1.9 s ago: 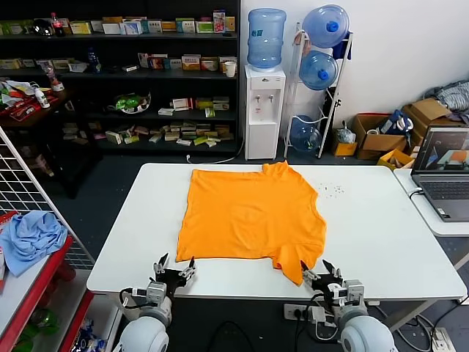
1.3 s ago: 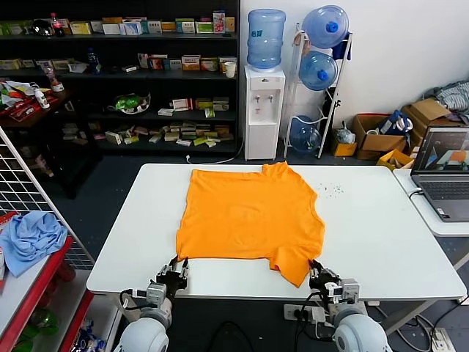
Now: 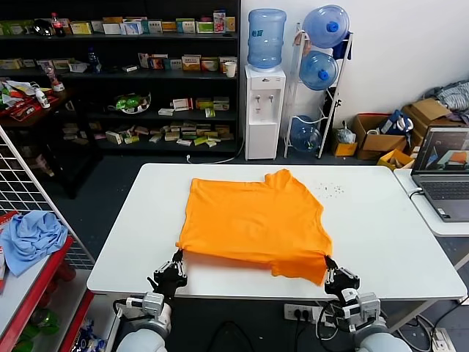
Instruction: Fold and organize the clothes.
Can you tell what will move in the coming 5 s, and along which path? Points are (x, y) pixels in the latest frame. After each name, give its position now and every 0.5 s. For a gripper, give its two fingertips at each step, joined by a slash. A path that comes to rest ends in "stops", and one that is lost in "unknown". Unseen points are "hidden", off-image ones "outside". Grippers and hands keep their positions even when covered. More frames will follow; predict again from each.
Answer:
orange T-shirt: (256, 222) (256, 214) (256, 210) (256, 210) (256, 210) (256, 211) (259, 215) (266, 220) (268, 221) (268, 221) (267, 225)
left gripper: (180, 249)/(182, 250) (181, 235)/(184, 236) (182, 225)/(186, 226) (178, 224)/(188, 226) (168, 234)/(189, 236) (174, 238)/(186, 240) (176, 245)/(179, 246) (179, 249)/(184, 250) (183, 243)/(196, 244) (180, 240)/(193, 241) (182, 249)/(187, 249)
right gripper: (325, 256)/(328, 256) (323, 233)/(325, 233) (317, 217)/(320, 217) (312, 219)/(321, 217) (310, 233)/(330, 229) (318, 240)/(329, 239) (329, 248)/(332, 248) (337, 256)/(340, 256) (338, 260)/(341, 260) (338, 259)/(341, 259) (341, 260)/(344, 260)

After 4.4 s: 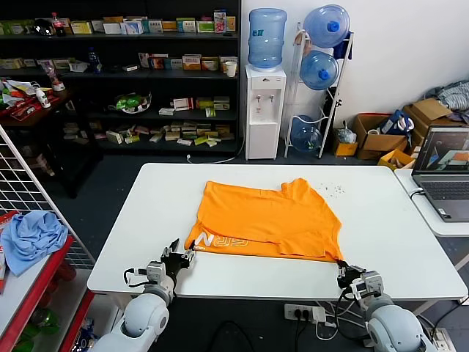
orange T-shirt: (268, 221) (267, 223) (267, 232) (269, 238) (269, 238) (269, 238) (269, 238) (268, 238) (267, 238) (264, 237) (263, 247)
left gripper: (179, 238)/(194, 240) (182, 247)/(188, 247) (182, 258)/(186, 259) (182, 263)/(192, 265) (185, 235)/(206, 239) (188, 213)/(212, 218) (191, 196)/(213, 199) (196, 198)/(211, 200) (199, 203)/(206, 205) (194, 207)/(197, 208) (191, 224)/(194, 224)
right gripper: (337, 260)/(340, 260) (340, 259)/(343, 259) (345, 266)/(348, 265) (343, 270)/(353, 267) (335, 240)/(357, 235) (324, 217)/(349, 214) (311, 201)/(334, 199) (304, 199)/(319, 198) (306, 200)/(313, 199) (314, 197)/(317, 197) (328, 221)/(331, 221)

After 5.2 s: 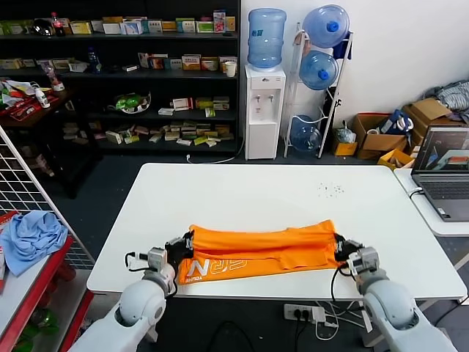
orange T-shirt: (262, 252) (264, 254) (266, 256) (266, 256) (259, 254) (211, 245) (191, 241) (199, 241) (210, 243) (217, 243) (217, 243)
left gripper: (191, 232)/(193, 232) (186, 241)/(199, 243) (181, 251)/(204, 253) (186, 254)/(201, 254) (183, 251)/(190, 249) (139, 235)/(142, 233) (134, 225)/(137, 224) (168, 224)/(173, 223) (208, 224)/(215, 224) (221, 225)/(236, 225) (192, 229)/(215, 229)
right gripper: (334, 234)/(337, 234) (332, 243)/(346, 240) (329, 252)/(355, 246) (326, 252)/(353, 246) (324, 249)/(351, 243) (321, 248)/(348, 242) (320, 251)/(347, 245) (319, 253)/(346, 247) (318, 252)/(345, 247) stops

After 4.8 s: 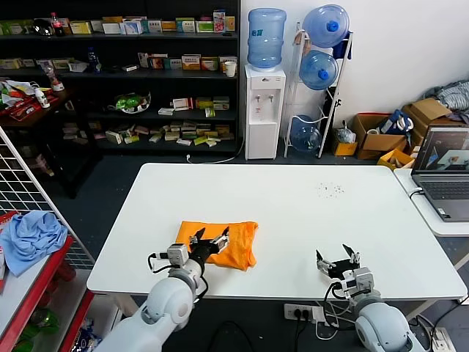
orange T-shirt: (217, 243) (217, 243) (217, 243) (217, 244) (214, 244) (187, 240) (132, 228) (101, 219) (111, 221) (121, 222) (163, 226)
left gripper: (205, 227)/(229, 227) (172, 230)/(195, 232) (175, 235)/(195, 236) (180, 239)/(194, 239) (181, 241)/(187, 239) (154, 237)/(159, 235) (100, 224)/(104, 221) (75, 213)/(79, 211) (99, 217)/(104, 216) (122, 221)/(129, 221) (173, 225)/(180, 224)
right gripper: (317, 249)/(342, 243) (317, 252)/(342, 246) (319, 252)/(345, 246) (321, 253)/(347, 247) (319, 253)/(346, 247) (314, 251)/(340, 245) (307, 249)/(334, 242) (305, 249)/(332, 243) (307, 253)/(333, 246) (308, 256)/(334, 250) (316, 255)/(343, 250)

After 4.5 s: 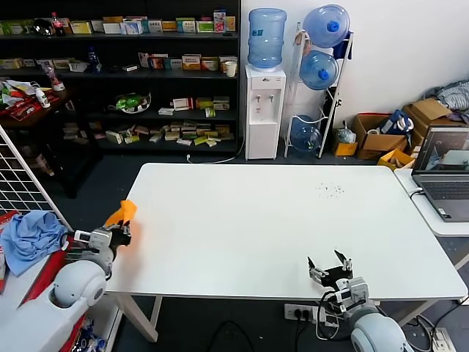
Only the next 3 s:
orange T-shirt: (121, 222) (163, 226) (205, 229) (242, 232) (255, 236) stops
left gripper: (122, 221)/(129, 221) (173, 225)/(180, 224) (223, 229)/(231, 228) (261, 230)/(271, 229) (248, 221)/(270, 222) (208, 224)/(233, 228) (169, 228)/(195, 234)
right gripper: (308, 256)/(334, 250) (316, 255)/(343, 250) (325, 254)/(352, 249) (332, 252)/(359, 248) (333, 249)/(361, 245) (332, 242)/(361, 239) (331, 235)/(360, 232)

